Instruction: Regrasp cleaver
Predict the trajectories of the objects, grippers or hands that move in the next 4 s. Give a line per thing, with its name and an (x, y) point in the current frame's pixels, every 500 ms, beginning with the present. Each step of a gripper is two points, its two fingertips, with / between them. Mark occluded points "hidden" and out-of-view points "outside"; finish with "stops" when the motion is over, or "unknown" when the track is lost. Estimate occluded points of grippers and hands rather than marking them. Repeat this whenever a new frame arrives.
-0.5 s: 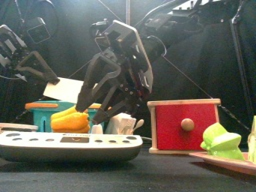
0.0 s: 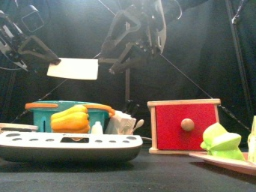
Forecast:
cleaver with dark handle: (78, 68) (82, 54) (87, 40) (96, 17) (98, 10) (98, 11) (102, 11) (91, 34) (87, 51)
left gripper: (59, 62)/(57, 63) (65, 46)/(63, 46) (71, 29)/(70, 30) (79, 9)/(77, 10) (81, 2)/(79, 3) (81, 3)/(79, 4) (84, 4)/(82, 5) (75, 22)/(73, 23) (70, 35)/(69, 36)
right gripper: (101, 59)/(111, 72) (117, 55)/(125, 68) (133, 51)/(138, 64) (141, 53)/(146, 66) (153, 52)/(157, 65) (163, 52)/(166, 66) (165, 57)/(168, 70) (163, 54)/(165, 67) (147, 51)/(147, 64)

